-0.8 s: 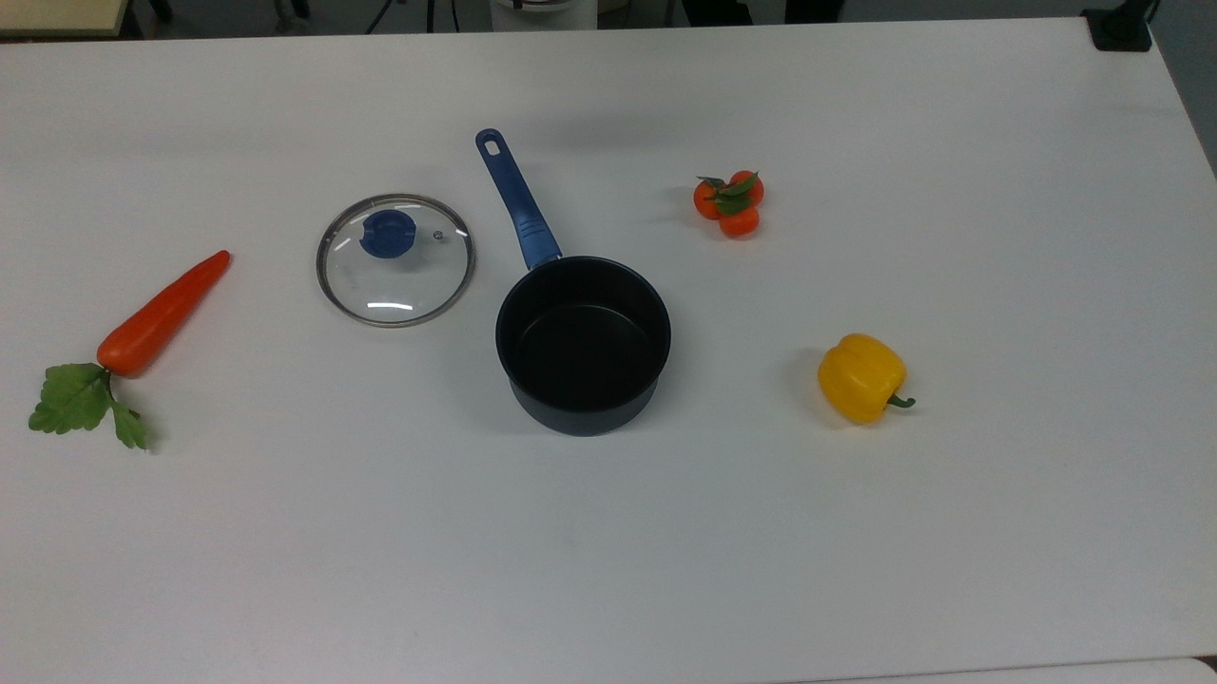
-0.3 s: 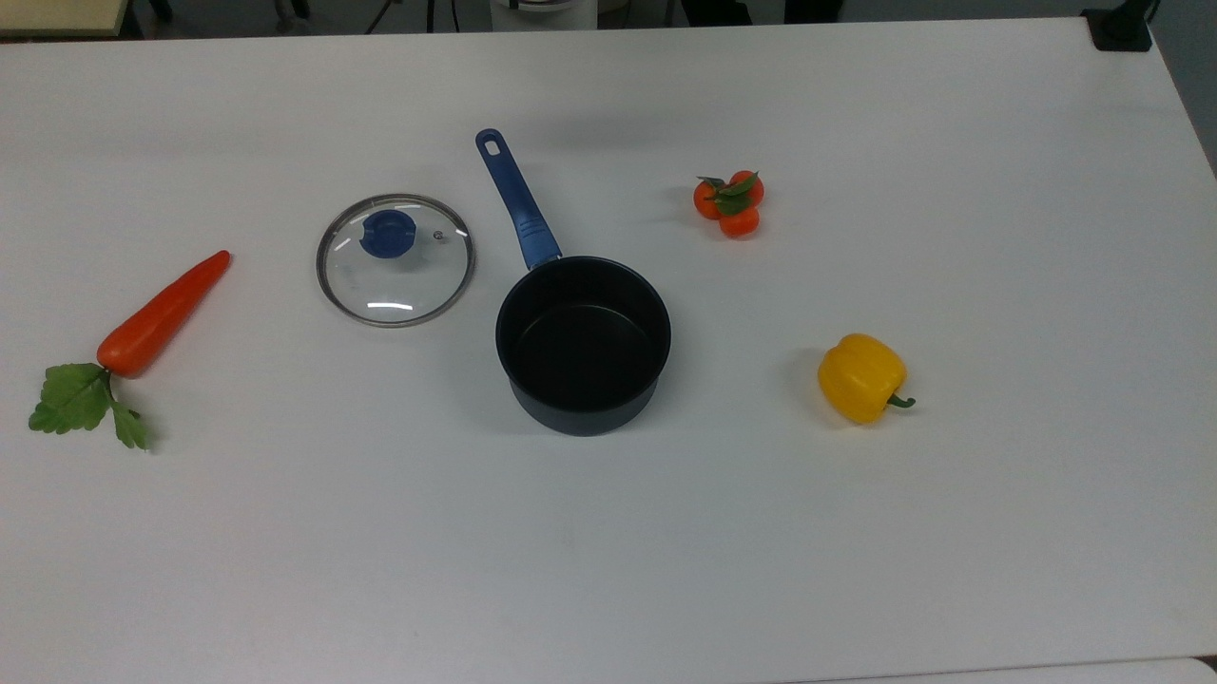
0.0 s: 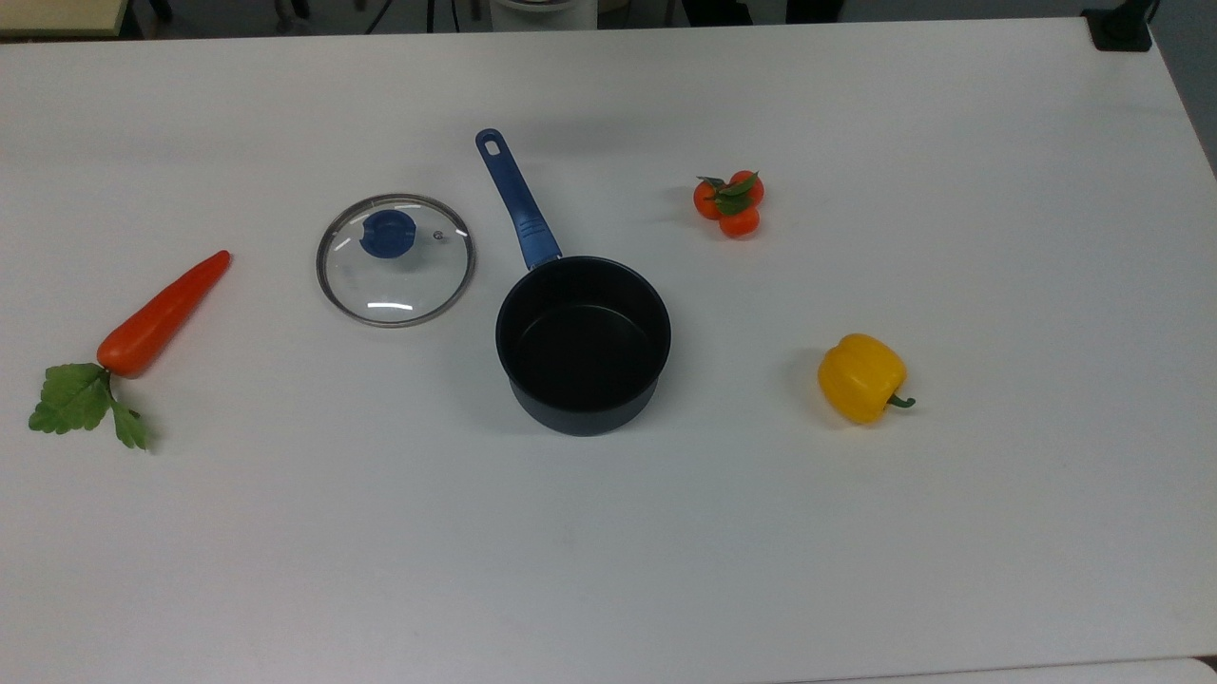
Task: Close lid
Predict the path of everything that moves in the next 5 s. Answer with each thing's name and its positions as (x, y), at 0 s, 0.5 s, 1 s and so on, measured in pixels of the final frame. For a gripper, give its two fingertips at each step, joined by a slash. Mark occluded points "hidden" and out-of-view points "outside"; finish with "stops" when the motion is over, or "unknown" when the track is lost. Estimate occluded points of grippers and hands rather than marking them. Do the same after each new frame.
glass lid with blue knob: (396, 258) (396, 258) (396, 258) (396, 258) (396, 258) (391, 260) (371, 248) (406, 237) (523, 273) (572, 311) (579, 326)
gripper: (362, 9)/(467, 20) (296, 96)/(393, 106) (321, 172)/(408, 178) (334, 223)/(417, 226) (348, 230)/(419, 232) (358, 232)/(410, 235) (341, 224)/(395, 231) (341, 186)/(404, 193) (501, 241)/(565, 238) (543, 289)/(605, 283) (545, 296)/(605, 290)

